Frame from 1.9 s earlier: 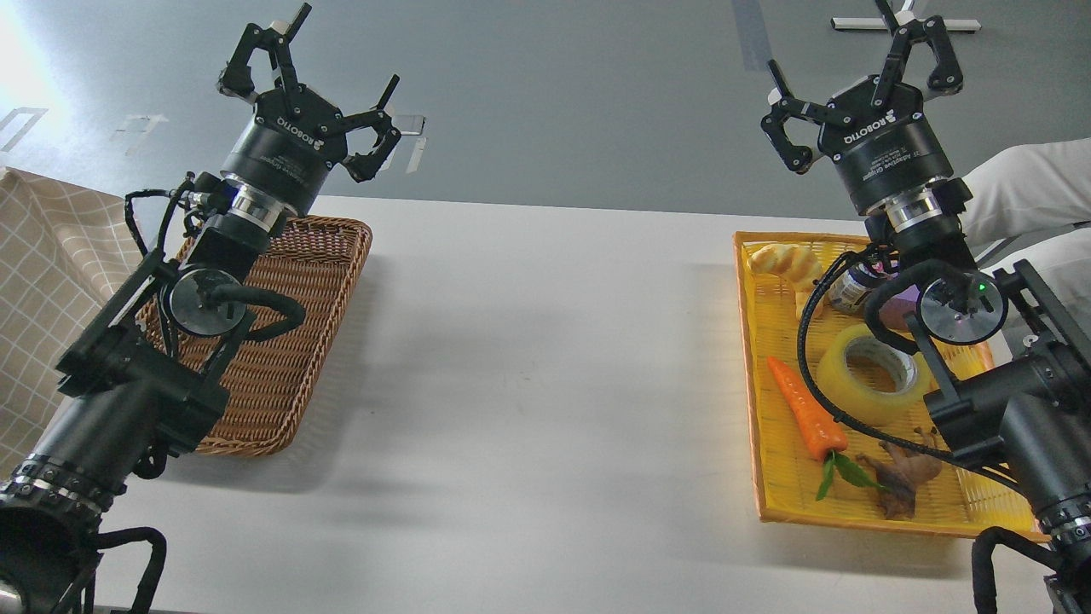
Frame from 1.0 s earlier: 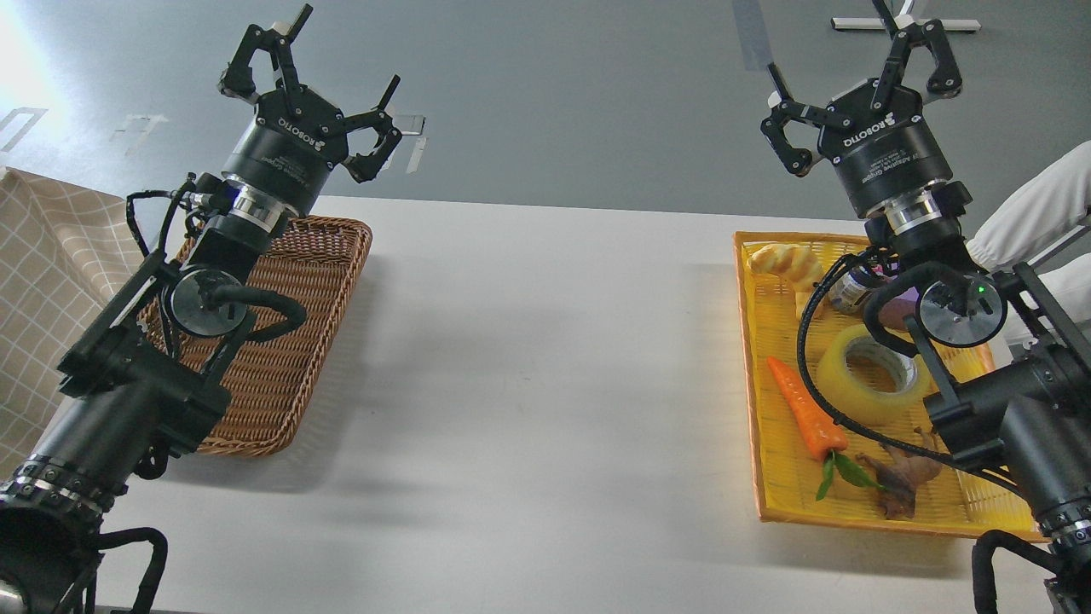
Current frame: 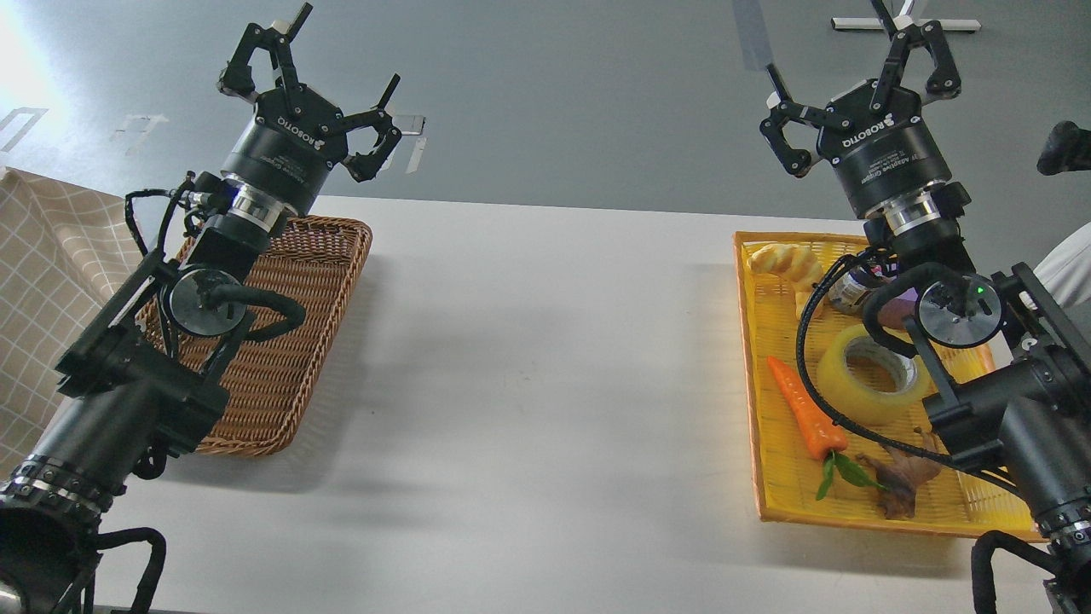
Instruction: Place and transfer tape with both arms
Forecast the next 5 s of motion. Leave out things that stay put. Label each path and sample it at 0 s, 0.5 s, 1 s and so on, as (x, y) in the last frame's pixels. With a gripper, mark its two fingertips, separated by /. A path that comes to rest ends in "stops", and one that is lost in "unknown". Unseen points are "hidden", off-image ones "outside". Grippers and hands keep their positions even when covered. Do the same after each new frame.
robot's right gripper: (876, 1)/(779, 61) (876, 1)/(779, 61) outside/(779, 60) outside/(792, 53) outside/(805, 46) outside/(839, 74) (946, 38)/(904, 126) (1022, 73)/(1004, 156) (1010, 130)/(1033, 190) (997, 167)/(1054, 200) (974, 198)/(1049, 205)

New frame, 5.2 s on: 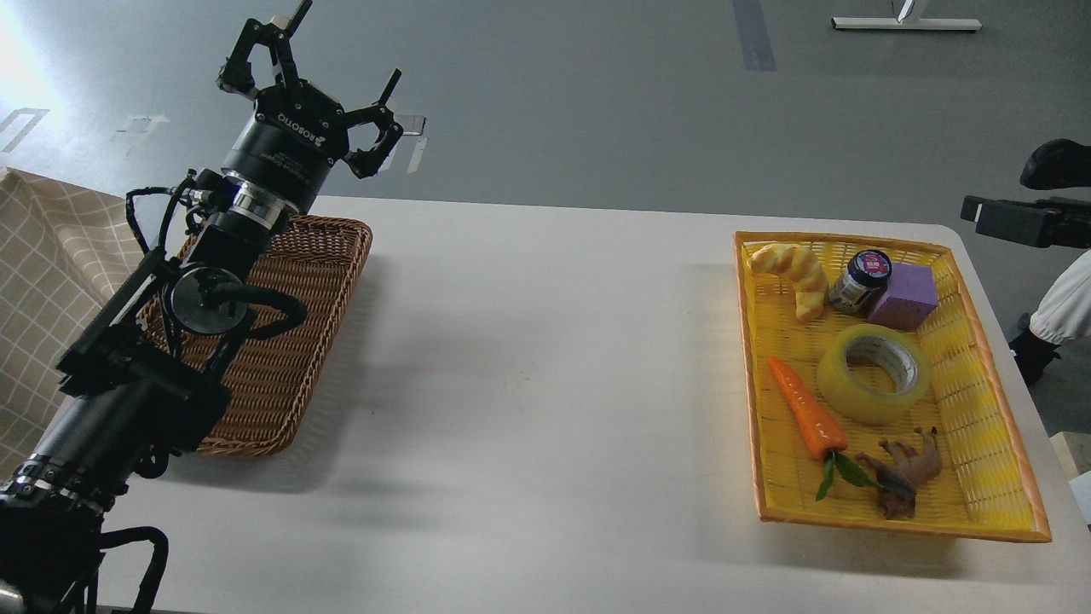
yellow tape roll: (873, 373) (873, 373) (873, 373) (873, 373) (873, 373) (872, 373) (870, 373) (863, 364) (855, 294) (810, 236) (722, 216)
robot's right gripper: (965, 209)/(1043, 209) (953, 262)/(1032, 255) (929, 305)/(1004, 296) (908, 340)/(980, 327) (891, 356)/(955, 341) (884, 356)/(925, 347) (878, 359)/(904, 354) (892, 349)/(892, 349) (888, 273)/(888, 273) (855, 200)/(855, 200) (740, 194)/(740, 194)

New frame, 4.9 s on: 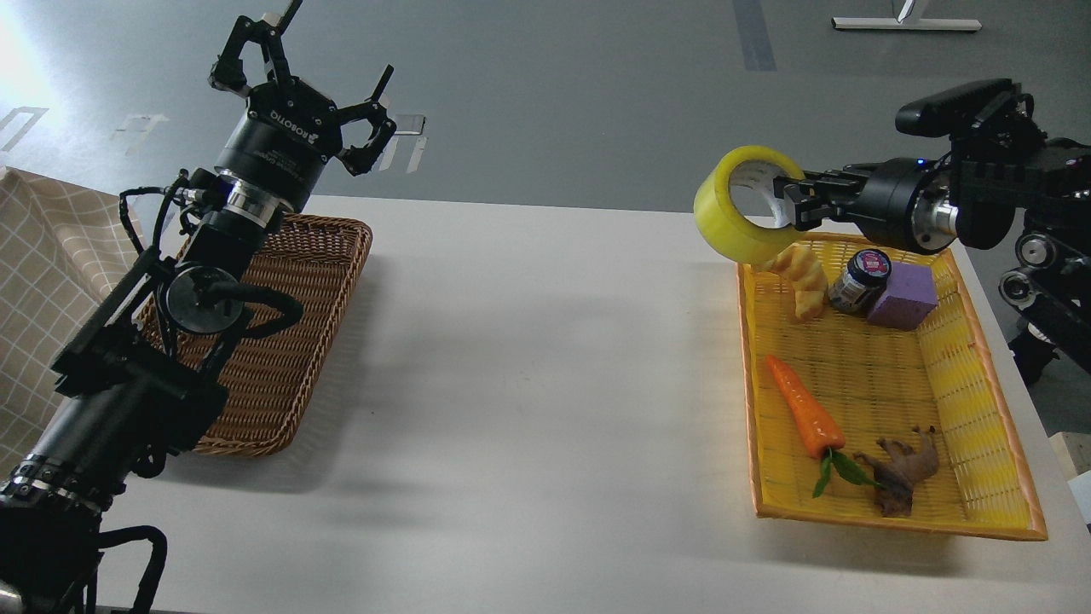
yellow tape roll: (752, 205) (616, 268) (575, 315) (577, 340) (579, 338) (558, 328) (557, 335) (563, 351) stops
robot's right gripper: (765, 188)/(765, 188) (630, 251)/(630, 251) (582, 294)/(585, 293) (597, 319)/(601, 317) (596, 318)/(600, 316) (575, 308)/(580, 305) (574, 315)/(580, 311) (579, 334)/(586, 329) (564, 347)/(606, 319) (513, 340)/(565, 309) (547, 218)/(605, 207)

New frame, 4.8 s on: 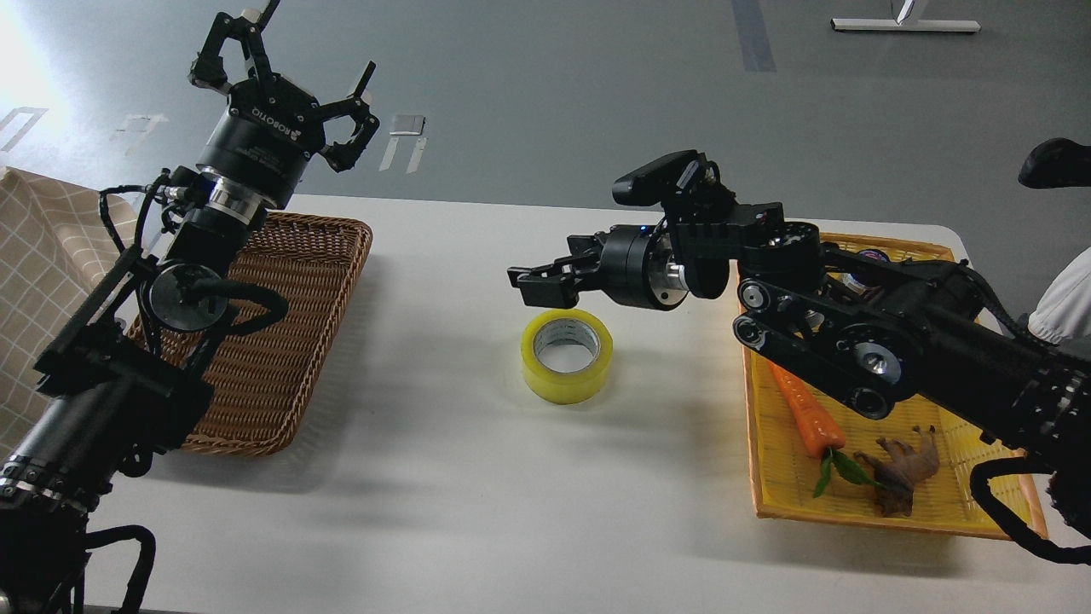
robot's left gripper: outside/(362, 60) (282, 1)/(367, 64) (282, 4)/(365, 68) (278, 5)/(361, 69) outside/(364, 60) outside/(375, 62) outside/(369, 38) (439, 1)/(420, 59) (513, 126)/(466, 140) (536, 224)/(484, 209) (546, 278)/(496, 248)
robot's right gripper: (516, 272)/(573, 244) (638, 87)/(677, 123) outside/(821, 47) outside outside/(1014, 88) outside/(1020, 102) outside/(997, 113) outside/(993, 124) outside/(993, 125) outside/(992, 134) outside/(975, 144)

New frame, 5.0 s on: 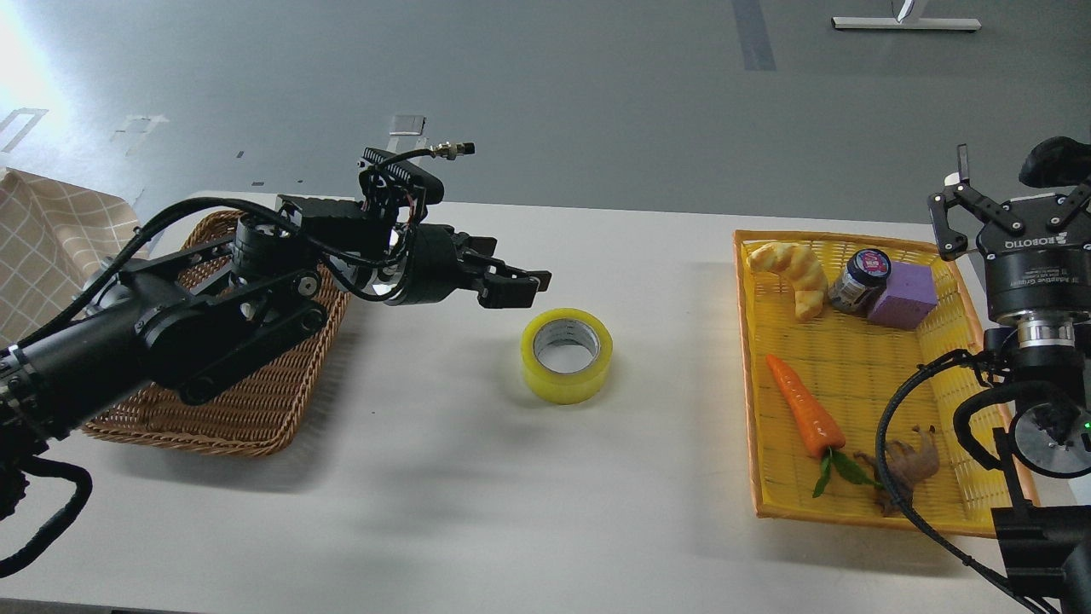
yellow tape roll: (566, 355) (566, 355) (566, 355) (566, 355) (566, 355) (567, 338) (568, 283) (546, 212) (437, 190) (339, 234) (273, 274)
robot's left gripper: (547, 279)/(497, 248) (573, 307)/(523, 278) (567, 300)/(513, 271) (579, 329)/(526, 298) (567, 332)/(523, 308) (558, 344)/(536, 331) (564, 301)/(564, 301) (519, 184)/(519, 184) (409, 162)/(409, 162) (305, 210)/(305, 210) (232, 251)/(232, 251)
robot's right gripper: outside/(975, 144) outside/(972, 150) outside/(972, 158) outside/(972, 160) outside/(971, 163) (1089, 147)/(970, 167) (1087, 148)/(967, 168) (1086, 147)/(967, 167) (1086, 150)/(967, 169) (1080, 153)/(962, 173) (1071, 157)/(955, 176)

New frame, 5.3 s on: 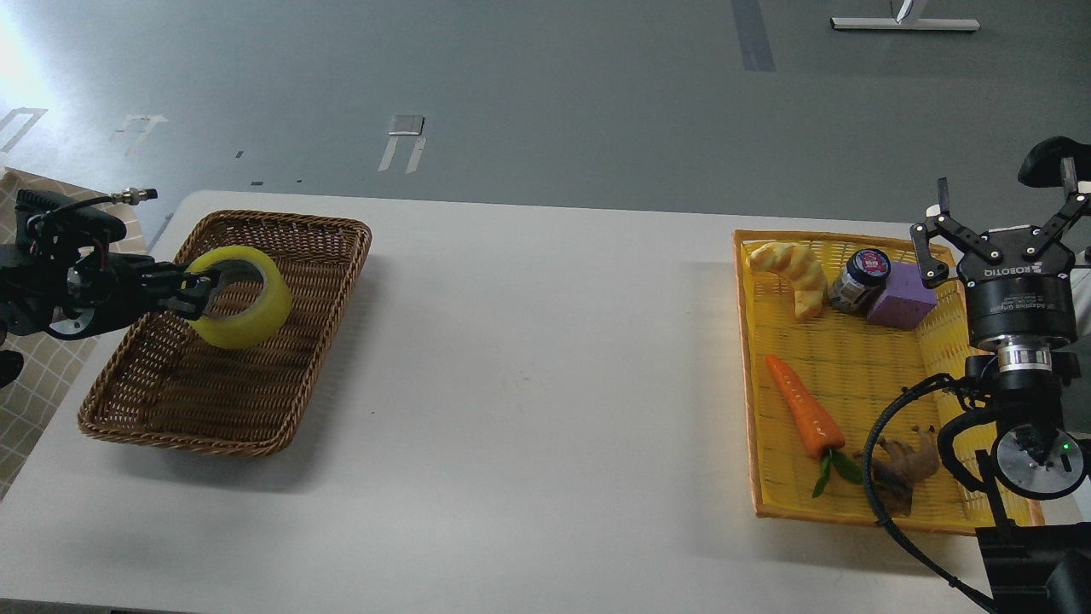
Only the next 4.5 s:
yellow tape roll: (237, 297) (232, 319) (239, 323) (240, 329) stops
robot's left gripper: (210, 271)/(210, 271) (204, 297)/(204, 297) (213, 304)/(213, 304) (224, 310)/(197, 300) (245, 283)/(204, 270) (298, 52)/(261, 72) outside/(418, 15) outside outside/(460, 18) outside/(446, 8)
robot's right gripper: (1069, 160)/(953, 178) (1069, 168)/(954, 185) (1069, 168)/(954, 185) (1069, 169)/(955, 186) (1070, 168)/(955, 186) (1070, 167)/(955, 184) (1088, 121)/(966, 147) (1052, 21)/(930, 69) outside/(834, 42) outside/(817, 39)

